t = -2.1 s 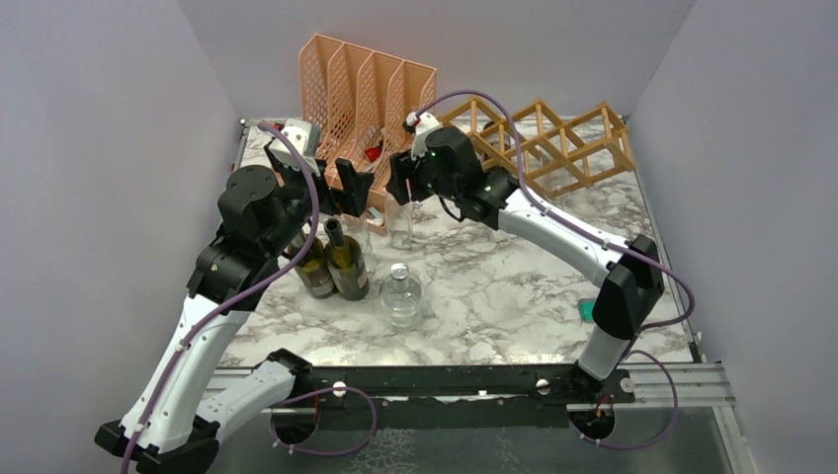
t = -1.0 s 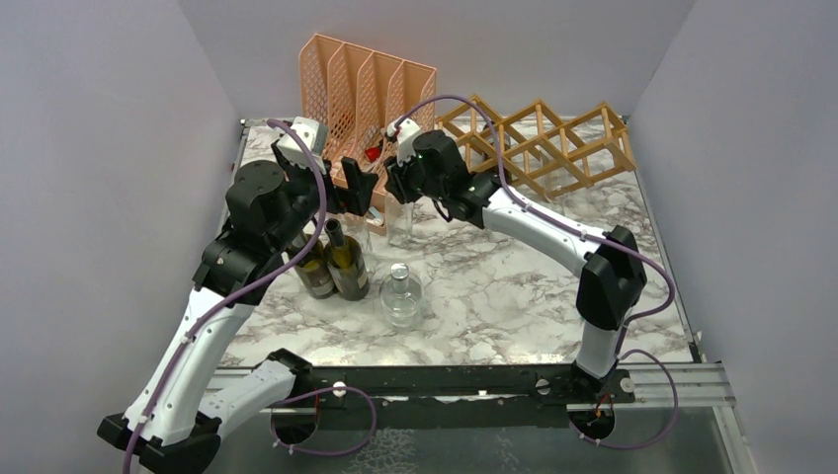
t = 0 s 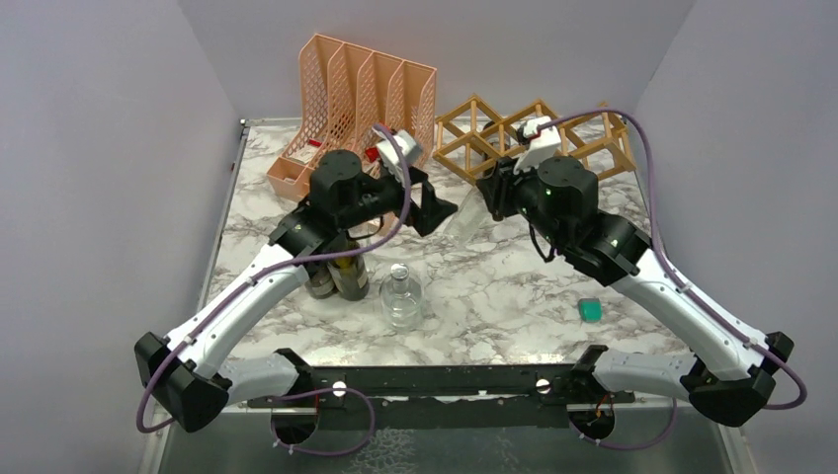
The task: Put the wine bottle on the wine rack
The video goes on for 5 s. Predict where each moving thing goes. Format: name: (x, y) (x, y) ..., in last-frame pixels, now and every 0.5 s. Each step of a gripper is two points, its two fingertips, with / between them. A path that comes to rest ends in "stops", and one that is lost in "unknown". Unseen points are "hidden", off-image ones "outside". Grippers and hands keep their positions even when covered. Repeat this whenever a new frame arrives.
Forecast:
tall clear glass bottle: (471, 212) (482, 212) (492, 204) (495, 203) (493, 214) (501, 220) (504, 225) (510, 217) (511, 184) (533, 180) (545, 184)
robot's left gripper: (429, 176)/(456, 205) (459, 203)/(482, 240) (471, 190)/(498, 228) (478, 195)/(493, 220) (481, 191)/(489, 217) (498, 190)/(498, 213) (505, 194)/(502, 215) (505, 189)/(500, 222) (496, 180)/(499, 219) (448, 158)/(478, 200) (441, 170)/(478, 206)
robot's right gripper: (480, 180)/(492, 176) (497, 181)/(509, 178) (513, 171)/(525, 172) (517, 172)/(531, 174) (539, 196)/(570, 189) (524, 212)/(556, 196) (504, 245)/(530, 229) (508, 246)/(530, 234) (498, 207)/(524, 201) (532, 202)/(555, 204) (538, 204)/(558, 211)

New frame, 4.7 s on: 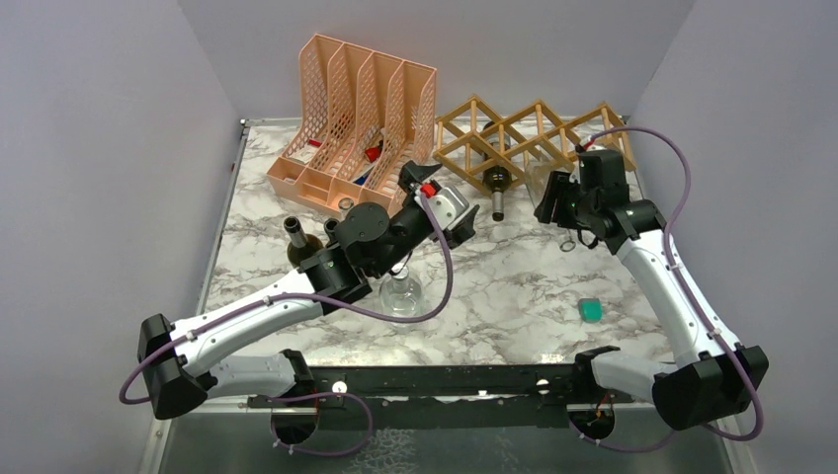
tall clear glass bottle: (549, 190) (542, 180) (536, 171) (533, 166) (529, 160) stops
robot's left gripper: (443, 165)/(478, 204) (437, 170)/(475, 206) (429, 173)/(467, 209) (430, 175)/(467, 212) (429, 176)/(465, 213) (427, 178)/(463, 215) (426, 179)/(463, 216) (424, 178)/(461, 214) (430, 177)/(467, 213) (432, 178)/(469, 214) (429, 170)/(469, 204)
robot's right gripper: (539, 212)/(561, 216) (534, 199)/(554, 208) (527, 181)/(545, 190) (523, 169)/(539, 178) (517, 159)/(533, 167) (515, 157)/(535, 167) (514, 158)/(539, 170) (524, 157)/(552, 168) (526, 189)/(539, 193) (524, 184)/(534, 187) (528, 173)/(550, 180)

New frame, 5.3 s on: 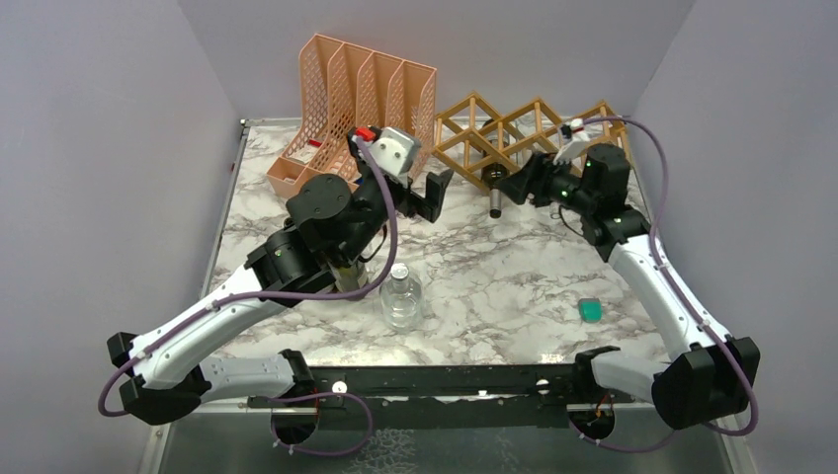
tall clear glass bottle: (360, 244) (360, 244) (360, 244) (360, 244) (386, 239) (422, 238) (473, 245) (485, 247) (486, 242) (487, 237) (493, 225)
robot's left gripper: (404, 141)/(452, 170) (371, 132)/(423, 156) (355, 133)/(409, 155) (351, 133)/(405, 155) (353, 134)/(407, 156) (368, 148)/(419, 170) (426, 201)/(461, 233) (465, 220)/(492, 255) (477, 223)/(501, 255) (480, 222)/(493, 246) (483, 209)/(486, 235)
robot's right gripper: (495, 184)/(512, 182) (391, 217)/(402, 202) (344, 222)/(356, 202) (337, 217)/(345, 205) (359, 216)/(365, 207) (419, 197)/(429, 190) (482, 204)/(494, 203) (503, 204)/(515, 203) (512, 202)/(523, 201) (516, 203)/(544, 199) (542, 214)/(571, 206)

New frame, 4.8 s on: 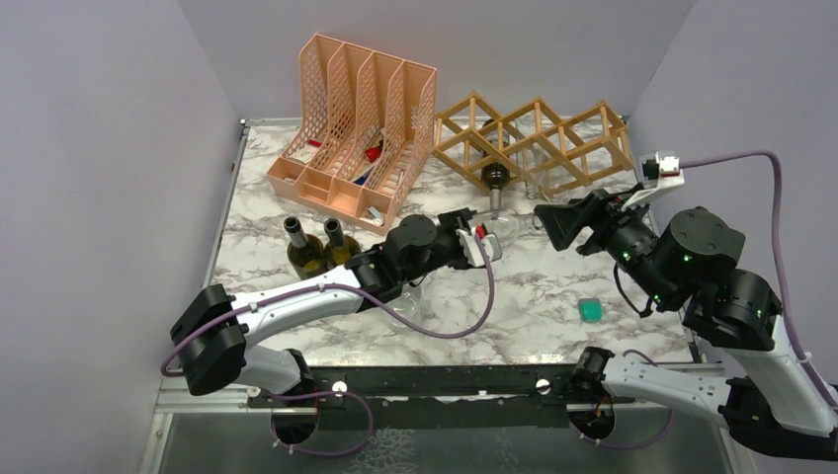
tall clear glass bottle: (490, 230) (497, 218) (502, 208) (498, 218) (506, 206) (511, 181) (517, 156) (486, 179) (475, 174) (473, 167) (468, 156)
robot's left gripper: (478, 214)/(488, 240) (499, 191)/(498, 215) (509, 196)/(504, 216) (505, 205)/(498, 224) (506, 200)/(498, 229) (484, 179)/(491, 220) (415, 143)/(456, 176) (397, 155)/(440, 166) (400, 161)/(442, 173) stops
robot's right gripper: (537, 204)/(566, 199) (527, 228)/(557, 217) (505, 248)/(535, 236) (499, 255)/(521, 246) (501, 251)/(525, 243) (504, 223)/(531, 218) (507, 185)/(532, 185) (483, 206)/(505, 204) (469, 203)/(490, 204) (467, 193)/(488, 197) (455, 174)/(475, 181)

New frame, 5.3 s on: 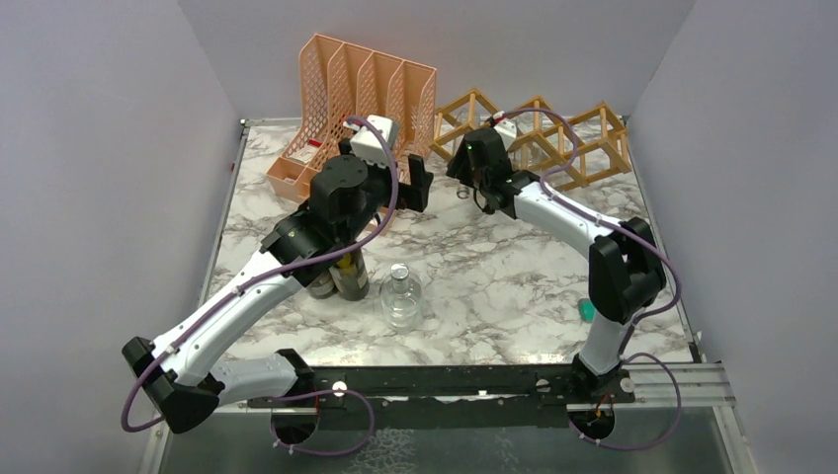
green wine bottle: (346, 264) (346, 264) (346, 264) (346, 264) (346, 264) (346, 264) (346, 264) (346, 264) (346, 264) (345, 265) (364, 253)
robot's left gripper: (388, 162)/(431, 174) (385, 159)/(429, 172) (384, 160)/(429, 172) (384, 160)/(428, 173) (384, 158)/(428, 172) (379, 162)/(423, 177) (373, 172)/(416, 190) (322, 149)/(374, 161) (279, 142)/(335, 148) (277, 143)/(333, 148) (284, 146)/(339, 152)
robot's right gripper: (453, 164)/(471, 172) (453, 160)/(472, 167) (454, 154)/(473, 162) (450, 147)/(475, 158) (461, 130)/(489, 140) (461, 163)/(487, 162) (460, 227)/(476, 215) (399, 230)/(411, 209) (336, 250)/(347, 225) (322, 239)/(326, 229) (344, 228)/(350, 218)

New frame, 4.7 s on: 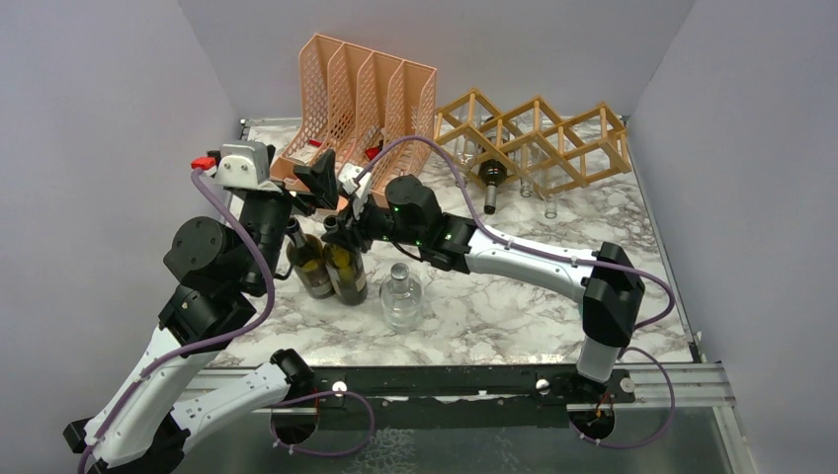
green wine bottle: (344, 266) (378, 245) (427, 234) (458, 240) (488, 245) (503, 249) (499, 253) (498, 250) (493, 231) (486, 212) (486, 203)
robot's left gripper: (278, 144)/(334, 150) (291, 146)/(346, 153) (308, 155)/(360, 165) (398, 196)/(433, 221) (462, 219)/(483, 255) (485, 230)/(503, 267) (499, 243)/(507, 282) (502, 239)/(507, 278) (493, 211)/(501, 250) (497, 191)/(494, 224) (506, 192)/(492, 212)
robot's right gripper: (323, 236)/(328, 225) (358, 215)/(366, 206) (418, 199)/(429, 191) (495, 214)/(508, 210) (517, 209)/(529, 206) (514, 212)/(526, 206) (506, 230)/(515, 220) (504, 237)/(520, 218) (533, 223)/(556, 200) (544, 219)/(570, 211) (508, 254)/(537, 245)

